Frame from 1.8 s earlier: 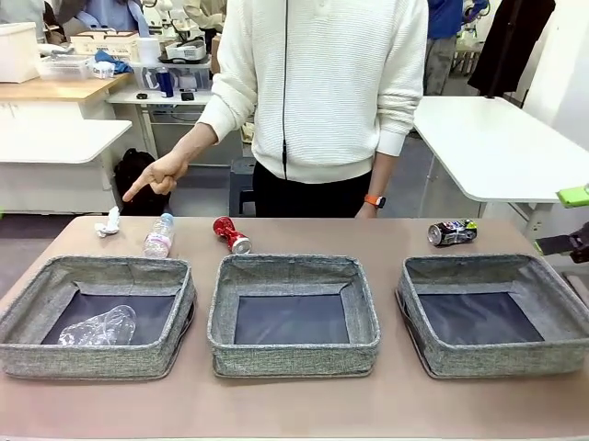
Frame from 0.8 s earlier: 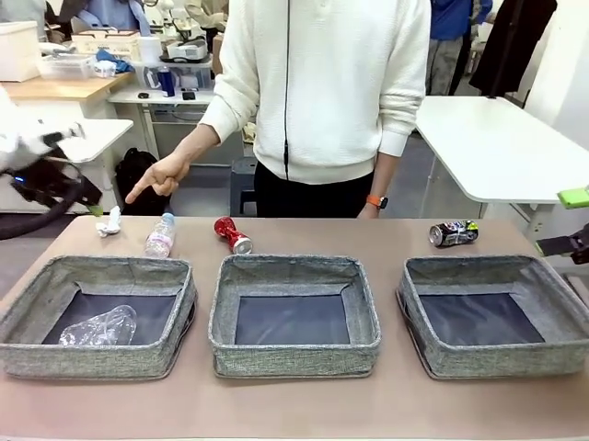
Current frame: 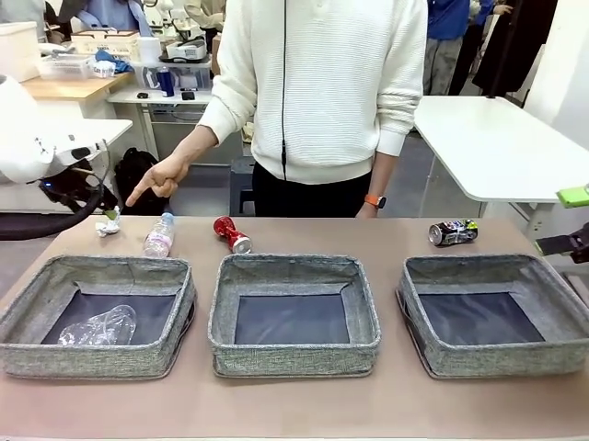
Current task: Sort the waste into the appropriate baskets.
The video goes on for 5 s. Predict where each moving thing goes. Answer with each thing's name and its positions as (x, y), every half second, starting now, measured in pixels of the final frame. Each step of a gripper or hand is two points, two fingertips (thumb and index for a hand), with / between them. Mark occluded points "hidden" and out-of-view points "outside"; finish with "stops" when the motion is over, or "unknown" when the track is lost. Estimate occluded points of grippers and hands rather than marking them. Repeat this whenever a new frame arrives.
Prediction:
crumpled white paper: (108, 223) (108, 223) (108, 223) (108, 223) (107, 222) (91, 212) (65, 196) (46, 186) (43, 184) (83, 168) (215, 155)
hand on the left: (159, 184)/(128, 205) (161, 186)/(129, 207) (161, 186)/(130, 207) (160, 186)/(130, 207) (158, 186)/(129, 208) (163, 192)/(138, 210) (171, 204)/(155, 213) (192, 215)/(182, 221) (224, 224)/(217, 234) (225, 225)/(219, 235) (233, 223)/(227, 234)
hand on the right: (357, 222)/(363, 234) (355, 222)/(360, 234) (354, 222)/(359, 234) (352, 222)/(358, 234) (350, 222)/(355, 234) (345, 222)/(350, 234) (337, 222)/(343, 234) (333, 221)/(338, 233) (332, 221)/(338, 233) (336, 221)/(342, 233) (341, 220)/(347, 232)
robot's left gripper: (111, 219)/(78, 213) (121, 226)/(90, 219) (126, 227)/(97, 220) (116, 224)/(113, 223) (119, 225)/(109, 223) (113, 224)/(112, 224) (87, 211)/(86, 211) (50, 182)/(49, 182) (52, 185)/(51, 186) (90, 156)/(89, 156) (255, 155)/(253, 156)
robot's right gripper: (537, 248)/(557, 201) (537, 248)/(557, 201) (537, 248)/(557, 201) (537, 248)/(557, 201) (537, 248)/(557, 201) (537, 248)/(557, 201) (537, 248)/(557, 201) (537, 248)/(557, 200) (537, 248)/(557, 201) outside outside

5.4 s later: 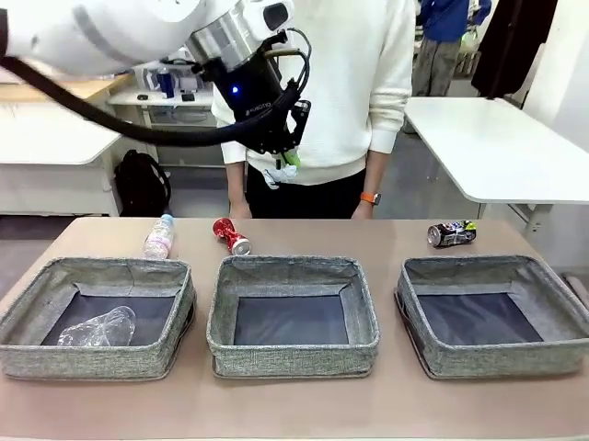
crumpled white paper: (281, 174) (290, 127) (312, 106) (306, 98) (304, 97) (304, 97) (304, 97) (304, 97) (304, 97) (327, 128) (356, 165)
hand on the left: (248, 222)/(241, 234) (262, 220)/(255, 232) (255, 220)/(248, 232) (241, 221)/(235, 233) (239, 222)/(233, 234) (240, 222)/(234, 234) (245, 222)/(238, 234) (245, 222)/(238, 234) (242, 222)/(236, 234) stops
hand on the right: (352, 221)/(358, 233) (364, 223)/(370, 235) (361, 222)/(366, 234) (348, 222)/(354, 234) (346, 222)/(351, 234) (347, 222)/(352, 234) (350, 220)/(355, 231) (355, 199)/(353, 215) (404, 200)/(441, 219) (414, 201)/(459, 222) (414, 202)/(459, 225)
robot's left gripper: (297, 166)/(295, 166) (305, 126)/(303, 127) (332, 107)/(330, 108) (321, 99)/(319, 99) (318, 100)/(316, 101) (318, 100)/(316, 101) (318, 100)/(316, 101) (318, 100)/(316, 101) (318, 100)/(316, 101) (318, 100)/(316, 101) (367, 157)/(365, 157)

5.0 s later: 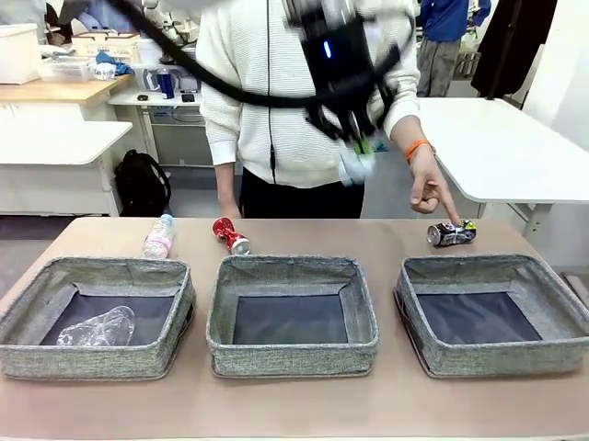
crumpled white paper: (356, 165) (437, 273) (467, 262) (456, 288) (458, 296) (459, 300) stops
hand on the left: (238, 222)/(232, 234) (238, 222)/(232, 234) (238, 222)/(232, 234) (244, 222)/(237, 234) (237, 222)/(231, 234) (227, 222)/(221, 234) (215, 221)/(208, 233) (212, 222)/(206, 234) (212, 223)/(206, 235) (218, 222)/(213, 234) (226, 218)/(220, 230)
hand on the right: (414, 202)/(459, 225) (414, 202)/(459, 225) (413, 203)/(457, 226) (412, 203)/(455, 226) (393, 202)/(429, 223) (368, 207)/(392, 224) (339, 220)/(345, 231) (328, 220)/(334, 231) (328, 220)/(334, 232) (329, 220)/(335, 232) (336, 221)/(341, 233)
robot's left gripper: (367, 157)/(365, 157) (452, 266)/(450, 266) (486, 253)/(480, 255) (491, 251)/(467, 255) (500, 238)/(451, 247) (414, 211)/(366, 218) (216, 111)/(196, 152) (34, 136)/(38, 193) outside/(2, 233) (2, 165)/(9, 223) (1, 165)/(9, 223)

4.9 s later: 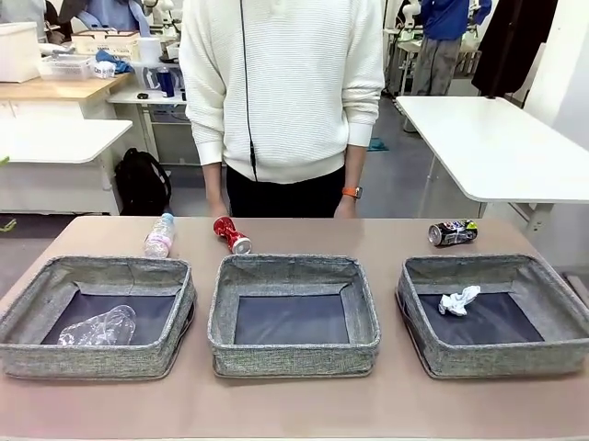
hand on the left: (225, 220)/(220, 232) (229, 208)/(221, 219) (217, 183)/(202, 201) (209, 180)/(176, 197) (210, 181)/(177, 198) (211, 182)/(179, 200) (213, 182)/(181, 200) (214, 182)/(183, 201) (215, 184)/(185, 203) stops
robot's left gripper: (1, 165)/(9, 223) (1, 165)/(9, 223) (1, 165)/(9, 223) (1, 165)/(9, 223) (63, 188)/(42, 228) (132, 206)/(90, 218) (138, 209)/(99, 219) (158, 213)/(123, 220) (178, 233)/(145, 239) (180, 239)/(146, 244) (166, 246)/(163, 247)

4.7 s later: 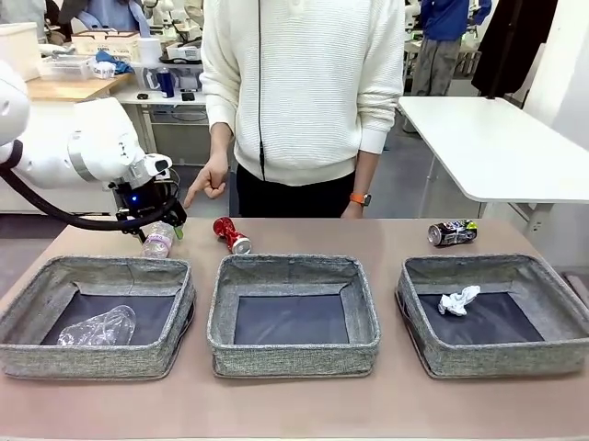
plastic bottle with blue cap: (159, 238) (160, 238) (160, 237) (144, 224) (110, 214) (86, 236) (176, 189) (236, 114) (253, 88) stops
hand on the left: (214, 186)/(185, 207) (214, 187)/(185, 208) (210, 187)/(182, 207) (211, 189)/(198, 204) (215, 200)/(221, 210) (217, 218)/(214, 228) (219, 219)/(214, 229) (223, 219)/(217, 231) (230, 220)/(224, 232) (235, 220)/(228, 232) (238, 219)/(231, 231)
hand on the right: (341, 222)/(347, 234) (340, 222)/(345, 234) (335, 222)/(340, 234) (327, 221)/(332, 233) (319, 220)/(325, 232) (317, 220)/(322, 232) (318, 220)/(324, 232) (325, 220)/(331, 232) (333, 221)/(339, 233) (337, 221)/(343, 233) (338, 221)/(344, 233)
robot's left gripper: (178, 240)/(147, 245) (175, 243)/(153, 246) (169, 242)/(160, 244) (164, 237)/(157, 239) (114, 224)/(105, 226) (105, 243)/(95, 244) (175, 212)/(164, 214) (263, 132)/(249, 133) (276, 101)/(262, 103) stops

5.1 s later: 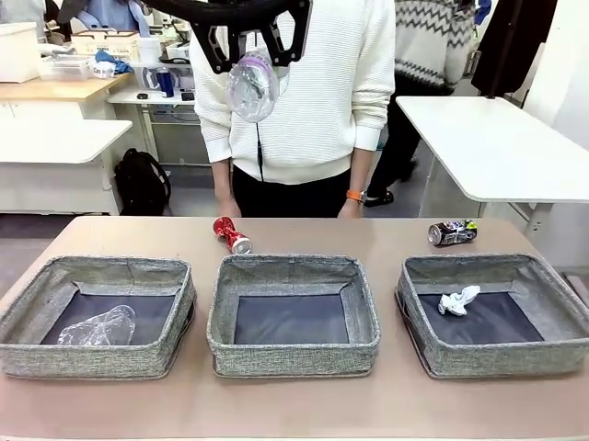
plastic bottle with blue cap: (255, 85) (255, 85) (255, 85) (254, 86) (237, 90) (162, 166) (88, 258) (88, 268) (121, 268) (165, 275) (164, 275)
hand on the left: (238, 219)/(231, 231) (247, 193)/(246, 204) (212, 179)/(189, 198) (189, 183)/(149, 208) (191, 186)/(152, 213) (192, 186)/(154, 213) (192, 185)/(157, 213) (192, 186)/(157, 214) (191, 188)/(156, 216) (190, 190)/(156, 218) (212, 200)/(191, 219)
hand on the right: (339, 221)/(344, 233) (340, 222)/(346, 234) (345, 222)/(351, 234) (349, 223)/(355, 235) (351, 223)/(356, 235) (350, 223)/(356, 235) (350, 222)/(355, 234) (348, 223)/(354, 235) (347, 223)/(353, 235) (346, 222)/(352, 234) (334, 221)/(339, 233)
robot's left gripper: (278, 102)/(264, 103) (278, 102)/(264, 103) (278, 102)/(264, 103) (278, 102)/(264, 103) (267, 104)/(253, 106) (133, 175)/(120, 176) (88, 280)/(75, 282) (108, 270)/(96, 274) (129, 256)/(78, 273) (130, 254)/(83, 272) (138, 245)/(88, 270)

